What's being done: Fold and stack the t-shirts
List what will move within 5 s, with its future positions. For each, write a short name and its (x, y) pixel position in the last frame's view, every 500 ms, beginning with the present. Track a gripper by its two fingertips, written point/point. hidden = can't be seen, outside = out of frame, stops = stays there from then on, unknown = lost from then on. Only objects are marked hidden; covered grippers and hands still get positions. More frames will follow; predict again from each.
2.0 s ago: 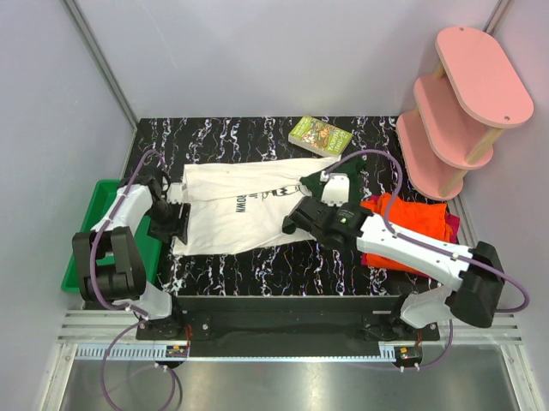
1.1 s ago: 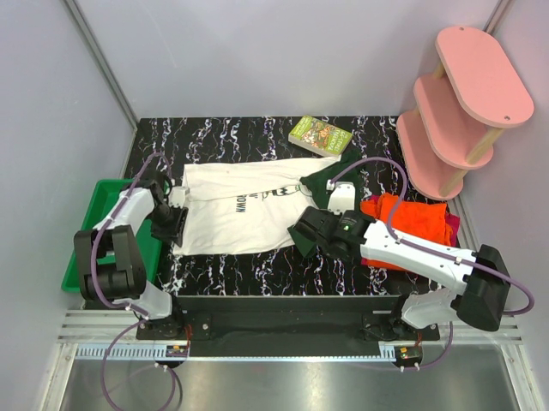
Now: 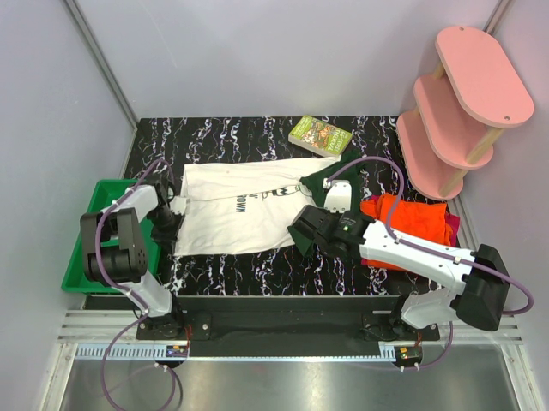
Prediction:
white t-shirt with green sleeves: (262, 205) (262, 204) (262, 203) (266, 207) (269, 212) (273, 216) stops
robot's left gripper: (173, 252)/(173, 252) (172, 239)/(172, 239) (170, 230)/(170, 230) (167, 223)/(167, 223) (167, 227)/(167, 227) (166, 229)/(166, 229) (169, 227)/(169, 227) (171, 222)/(171, 222) stops
robot's right gripper: (334, 228)/(334, 228) (337, 231)/(337, 231) (341, 231)/(341, 231) (355, 242)/(355, 242) (341, 237)/(341, 237) (334, 233)/(334, 233) (370, 202)/(370, 202) (363, 179)/(363, 179) (367, 223)/(378, 224) (335, 270)/(345, 271) (342, 280)/(352, 284)

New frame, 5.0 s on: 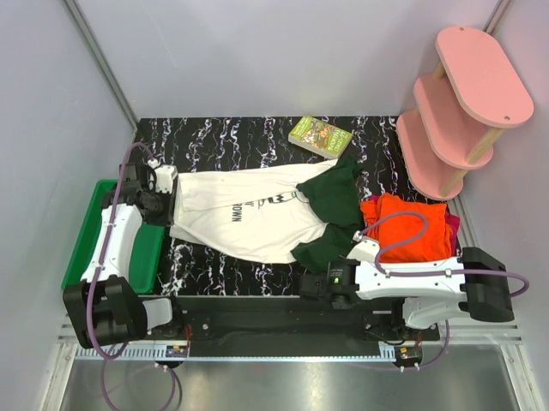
robot's right gripper: (342, 280)/(352, 284) (340, 285)/(350, 290) (333, 283)/(343, 289) (341, 282)/(351, 288) (329, 277)/(339, 283) (332, 275)/(343, 281) (319, 267)/(330, 274) (314, 258)/(326, 265) (317, 248)/(329, 255) (317, 245)/(317, 245) (308, 246)/(308, 246)

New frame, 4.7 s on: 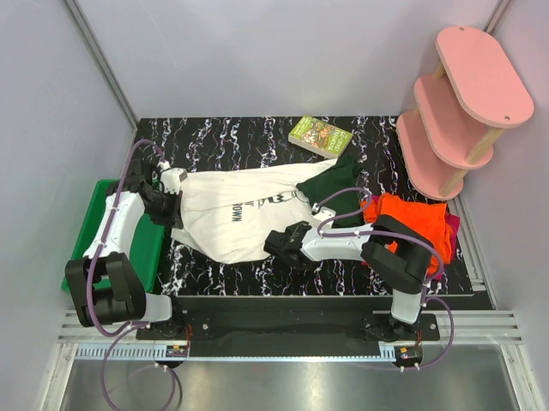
robot's left gripper: (183, 226)/(183, 226) (183, 225)/(183, 225) (181, 222)/(181, 222) (178, 220)/(178, 220) (179, 224)/(179, 224) (180, 224)/(180, 224) (177, 216)/(177, 216) (174, 195)/(174, 195) (175, 190)/(175, 190) (178, 186)/(178, 186) (183, 182)/(183, 182)
robot's right gripper: (317, 245)/(317, 245) (298, 247)/(298, 247) (296, 256)/(296, 256) (281, 233)/(281, 233) (317, 218)/(317, 218) (334, 211)/(334, 211) (347, 205)/(347, 205) (356, 183)/(356, 183) (350, 177)/(350, 177) stops

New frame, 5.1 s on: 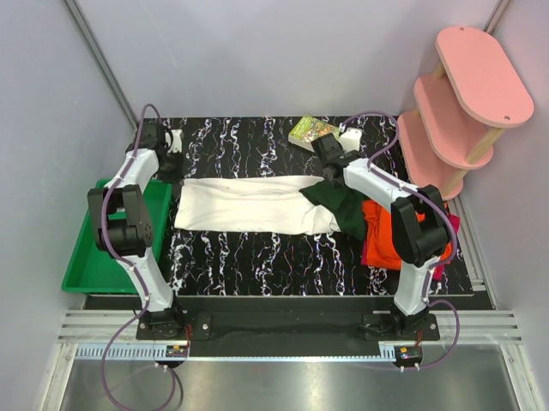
robot's left gripper: (183, 183)/(183, 183) (181, 185)/(181, 185) (179, 186)/(181, 186) (164, 172)/(185, 172) (193, 197)/(195, 197) (196, 202)/(198, 202) (197, 206)/(199, 206) (198, 209)/(200, 209) stops
robot's right gripper: (349, 177)/(349, 177) (349, 178)/(349, 178) (350, 178)/(350, 179) (333, 149)/(359, 154) (334, 191)/(351, 195) (329, 196)/(345, 200) (332, 196)/(335, 197) (328, 176)/(328, 176) (316, 165)/(316, 165) (316, 161)/(337, 165) (328, 207)/(340, 210)

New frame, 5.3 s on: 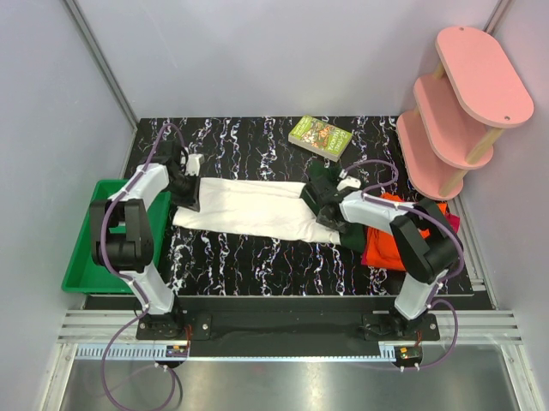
robot's left gripper: (198, 209)/(200, 209) (199, 207)/(202, 207) (196, 199)/(200, 200) (192, 208)/(196, 208) (193, 225)/(196, 226) (198, 239)/(200, 240) (204, 225)/(207, 227) (209, 192)/(210, 193) (203, 200)/(211, 203) (198, 218)/(205, 221) (198, 238)/(202, 242)
robot's right gripper: (328, 222)/(341, 227) (323, 209)/(340, 214) (322, 210)/(339, 214) (318, 227)/(335, 230) (321, 216)/(337, 221) (318, 192)/(334, 196) (326, 187)/(335, 189) (345, 197)/(345, 197) (334, 179)/(334, 179) (327, 183)/(327, 183) (325, 182)/(325, 182)

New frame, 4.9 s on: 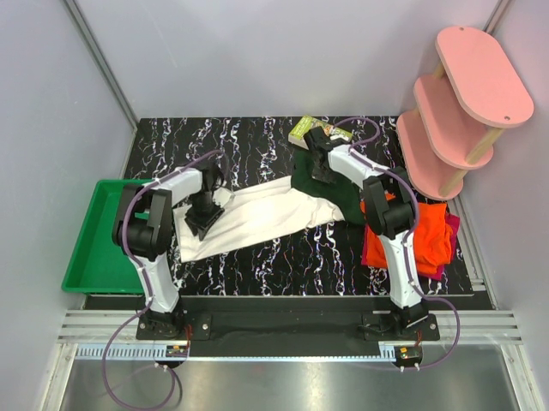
white t-shirt with green sleeves: (274, 207) (272, 211) (273, 215) (272, 220) (266, 229) (256, 236) (256, 236) (256, 236) (257, 233) (261, 231) (266, 229)
robot's left gripper: (197, 236)/(202, 239) (204, 249)/(207, 253) (220, 258)/(222, 262) (237, 266)/(237, 270) (244, 280)/(244, 284) (250, 278)/(250, 282) (222, 223)/(225, 227) (209, 239)/(212, 242) (212, 270)/(214, 272) (237, 276)/(238, 279) (250, 258)/(252, 262)
robot's right gripper: (326, 183)/(326, 183) (319, 177)/(319, 177) (315, 175)/(315, 175) (311, 177)/(311, 177) (299, 183)/(299, 183) (290, 187)/(292, 188) (298, 167)/(306, 168) (300, 204)/(306, 205) (295, 187)/(301, 189) (286, 176)/(292, 178) (289, 168)/(297, 170)

